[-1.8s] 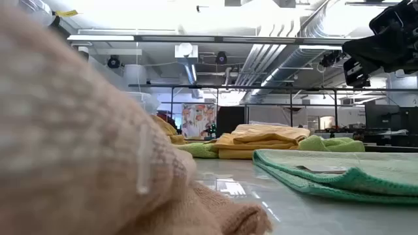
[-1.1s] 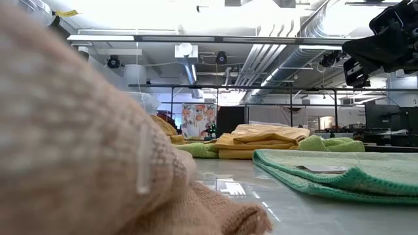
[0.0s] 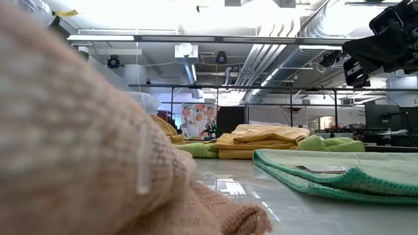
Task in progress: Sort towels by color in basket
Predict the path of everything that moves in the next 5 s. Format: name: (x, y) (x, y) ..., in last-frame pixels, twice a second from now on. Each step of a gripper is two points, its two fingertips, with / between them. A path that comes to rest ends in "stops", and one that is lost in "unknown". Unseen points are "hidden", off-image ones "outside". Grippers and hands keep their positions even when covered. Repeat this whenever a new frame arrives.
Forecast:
mint green cloth with teal trim: (346, 175) (346, 175) (346, 175) (346, 175) (346, 175) (346, 175) (345, 171) (330, 161) (267, 134) (204, 108) (201, 104)
folded mustard yellow towel: (255, 146) (255, 146) (255, 146) (255, 146) (255, 146) (255, 146) (255, 146) (254, 145) (248, 143) (243, 141) (243, 141)
robot's left gripper: (97, 76)/(97, 76) (97, 76)/(97, 76) (97, 76)/(97, 76) (97, 76)/(97, 76) (97, 76)/(97, 76) (97, 76)/(97, 76) (98, 76)/(98, 76) (106, 70)/(106, 70) (109, 16)/(109, 16) (131, 4)/(130, 4) (175, 14)/(176, 28)
robot's right gripper: (343, 49)/(343, 50) (343, 49)/(343, 49) (339, 6)/(339, 6) (326, 6)/(326, 6) (292, 26)/(292, 26) (313, 92)/(312, 95) (366, 192)/(340, 184) (304, 187)/(302, 186) (215, 58)/(215, 58) (195, 41)/(195, 41) (190, 35)/(190, 36)

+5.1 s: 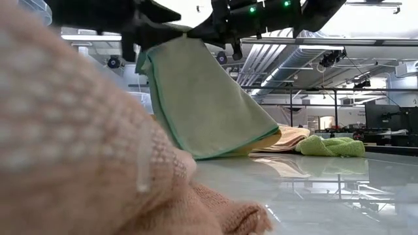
mint green cloth with teal trim: (201, 104) (210, 106) (205, 93) (159, 29) hidden hidden hidden hidden hidden hidden hidden
robot's left gripper: (183, 20)/(184, 35) (190, 57)/(191, 72) (180, 46)/(180, 48) outside outside outside outside outside outside outside outside
robot's right gripper: (190, 35)/(190, 35) (184, 27)/(184, 28) outside (237, 35)/(240, 39) (238, 52)/(241, 55) (234, 54)/(238, 56) (223, 52)/(226, 54) (218, 51)/(220, 54) (218, 49)/(220, 52) (218, 49)/(220, 52) (216, 44)/(217, 49)

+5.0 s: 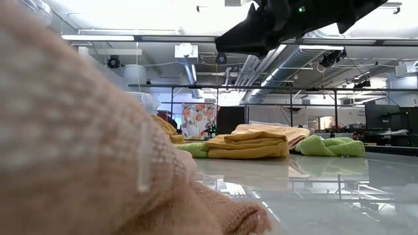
folded mustard yellow towel: (248, 146) (242, 143) (236, 140) (230, 138) (208, 107) (185, 76) (161, 63) (135, 60) (130, 73) (125, 104) hidden
robot's left gripper: outside (115, 20)/(105, 13) (153, 51)/(151, 50) (194, 51)/(191, 61) (209, 64)/(209, 80) (206, 76)/(206, 77) (161, 19)/(161, 19) (141, 45)/(141, 46) (133, 59)/(137, 64) (123, 68)/(130, 71) (126, 66)/(134, 68)
robot's right gripper: (216, 44)/(217, 49) (218, 51)/(220, 56) (248, 148)/(249, 146) (224, 127)/(224, 127) (196, 43)/(196, 44) (199, 29)/(200, 35) (233, 22)/(235, 27) (231, 35)/(234, 39) stops

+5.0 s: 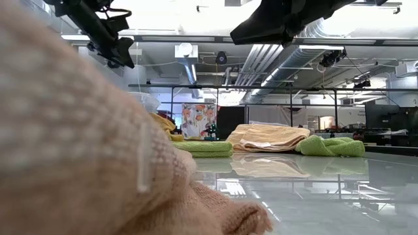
folded lime green towel: (198, 149) (198, 149) (198, 149) (205, 149) (187, 108) (175, 97) (174, 96) hidden hidden hidden hidden
robot's left gripper: (126, 66)/(134, 68) (144, 50)/(149, 47) (148, 31)/(148, 24) (151, 26)/(148, 21) (172, 32)/(167, 33) (184, 66)/(180, 72) (176, 82)/(175, 83) (157, 15)/(157, 15) outside outside outside
robot's right gripper: (232, 37)/(235, 41) (218, 71)/(221, 73) (186, 144)/(192, 143) (197, 157)/(198, 157) (200, 87)/(201, 87) (178, 74)/(178, 74) (178, 71)/(179, 72) (210, 5)/(212, 10) (202, 17)/(204, 22) (197, 13)/(199, 17) (197, 13)/(199, 17)

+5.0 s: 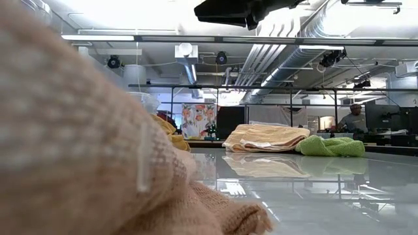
crumpled mustard yellow cloth: (159, 135) (159, 135) (168, 135) (183, 135) (198, 135) (205, 131) (207, 133) (208, 137) (185, 104) (156, 61) (133, 26)
robot's left gripper: outside (63, 6)/outside (114, 31)/(112, 28) (113, 41)/(111, 40) (127, 48)/(124, 48) (168, 55)/(166, 58) (184, 88)/(187, 90) (185, 129)/(188, 132) (190, 156)/(191, 159) (191, 64)/(191, 63) (134, 30)/(135, 31)
robot's right gripper: (197, 13)/(199, 17) (189, 36)/(192, 38) (157, 106)/(166, 106) (158, 146)/(161, 145) (197, 139)/(197, 138) (207, 111)/(207, 111) (215, 98)/(221, 102) (207, 118)/(213, 119) (223, 81)/(224, 86) (246, 55)/(247, 59) (244, 62)/(247, 64)

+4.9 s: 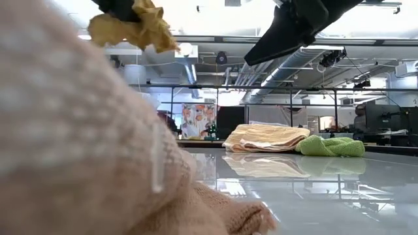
crumpled lime green towel: (330, 146) (330, 146) (330, 146) (330, 146) (331, 147) (287, 123) (233, 86) (236, 64) (238, 56) (163, 20) hidden
folded peach towel: (268, 138) (268, 138) (268, 138) (268, 138) (268, 138) (264, 139) (259, 139) stops
robot's left gripper: (139, 22)/(140, 22) (120, 69)/(124, 73) (123, 57)/(130, 60) (162, 36)/(164, 32) (160, 31)/(160, 29) (159, 14)/(154, 14) (196, 8)/(192, 10) (228, 38)/(227, 45) (232, 34)/(232, 35) outside outside
robot's right gripper: (246, 61)/(248, 63) (245, 63)/(247, 65) (244, 63)/(247, 65) (294, 114)/(299, 108) (318, 140)/(322, 136) (289, 156)/(291, 156) (234, 38)/(234, 39) (240, 22)/(240, 23) (245, 1)/(239, 11) (250, 5)/(246, 16) (251, 7)/(247, 17)

